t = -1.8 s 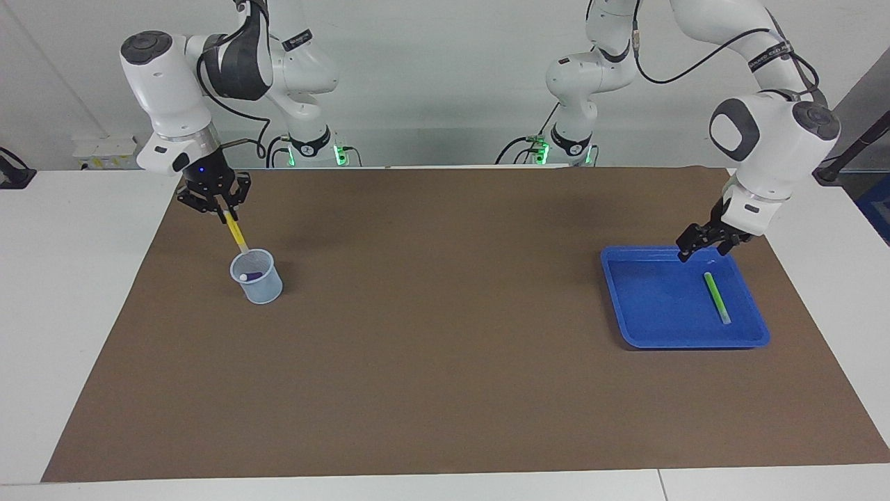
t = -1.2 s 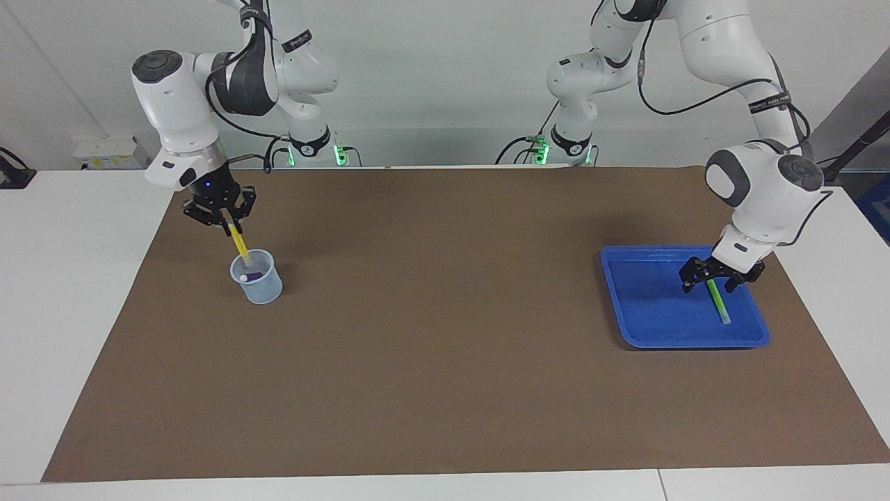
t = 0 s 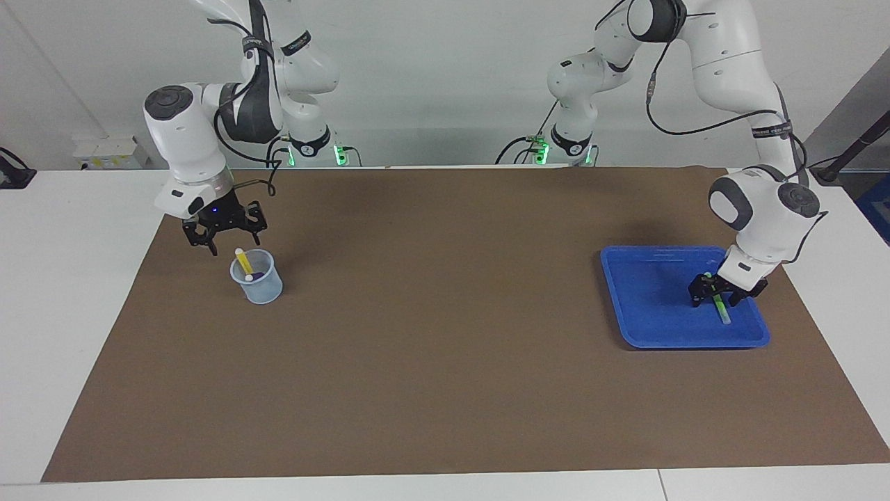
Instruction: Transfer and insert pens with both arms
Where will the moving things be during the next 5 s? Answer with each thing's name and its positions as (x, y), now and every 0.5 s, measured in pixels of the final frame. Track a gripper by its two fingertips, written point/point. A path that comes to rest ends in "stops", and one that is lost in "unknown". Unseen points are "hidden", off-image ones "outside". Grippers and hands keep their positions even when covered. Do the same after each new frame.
green pen: (718, 298) (713, 298) (706, 297) (675, 284) (612, 266) (534, 247) (484, 232) (444, 214) (426, 203) (417, 198) (414, 196)
robot's left gripper: (697, 305)/(731, 304) (706, 307)/(720, 307) (708, 306)/(715, 305) (688, 299)/(693, 296) (615, 276)/(618, 272) (538, 259)/(539, 253) (485, 246)/(485, 240) (452, 223)/(451, 217) (432, 213)/(432, 207) (425, 209)/(425, 203) (420, 207)/(420, 201)
robot's right gripper: (217, 253)/(256, 243) (203, 241)/(249, 231) (217, 231)/(261, 218) (259, 227)/(297, 208) (303, 217)/(333, 190) (339, 204)/(363, 171) (373, 193)/(393, 155) (385, 195)/(404, 161) (392, 196)/(412, 164) (396, 197)/(412, 173) (398, 199)/(410, 181)

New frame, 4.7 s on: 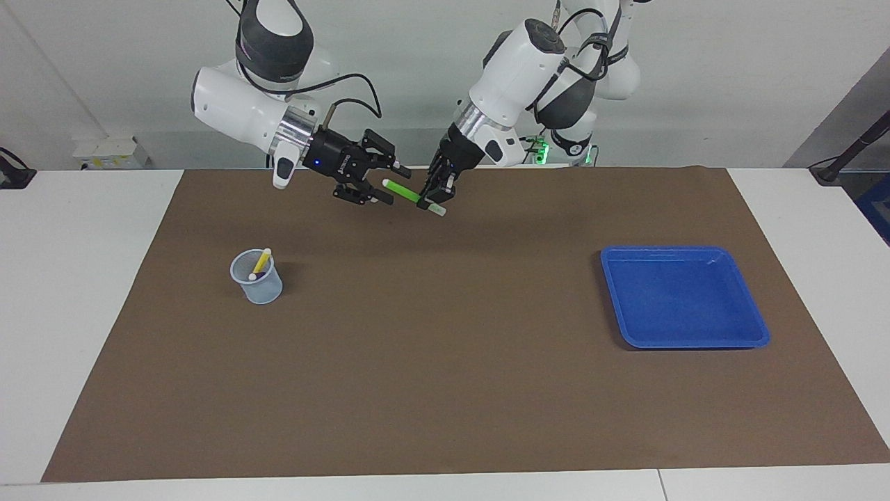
green pen: (414, 196) (413, 196) (414, 196) (416, 196) (415, 197) (401, 203) (354, 218) (290, 230) (247, 234) (240, 241) (242, 252)
robot's left gripper: (421, 207)/(421, 201) (420, 206)/(420, 200) (422, 206)/(422, 200) (423, 205)/(423, 200) (423, 207)/(424, 198) (445, 221)/(442, 191) (538, 249)/(533, 219) (625, 249)/(625, 222) (674, 245)/(679, 219) (694, 240)/(713, 220) (695, 229)/(729, 215)
robot's right gripper: (394, 200)/(410, 176) (401, 197)/(411, 183) (406, 197)/(414, 186) (408, 196)/(412, 190) (407, 196)/(412, 190) (401, 199)/(406, 194) (357, 215)/(364, 210) (278, 231)/(286, 228) (240, 231)/(249, 229) (230, 233)/(239, 231) (235, 244)/(244, 242)

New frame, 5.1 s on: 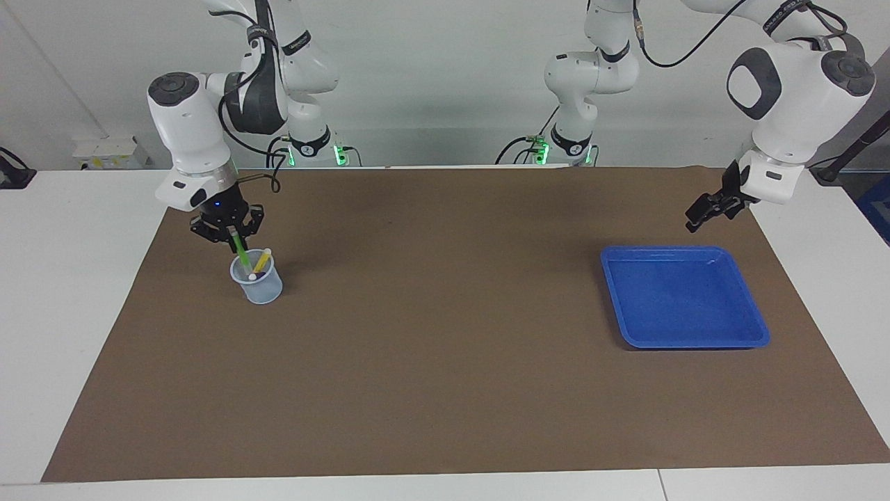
green pen: (243, 256) (247, 269) (251, 273) stops
robot's left gripper: (693, 229)/(728, 216) (689, 233)/(727, 223) (678, 206)/(721, 201) (675, 223)/(715, 220) (678, 220)/(718, 217) (677, 219)/(718, 216) (678, 212)/(719, 209) stops
robot's right gripper: (236, 250)/(245, 248) (242, 270)/(251, 268) (236, 272)/(261, 267) (222, 269)/(265, 261) (203, 258)/(250, 250) (186, 244)/(237, 236) (179, 231)/(232, 223) (176, 209)/(230, 199) (176, 197)/(228, 193) (191, 196)/(244, 193) (191, 199)/(243, 197)

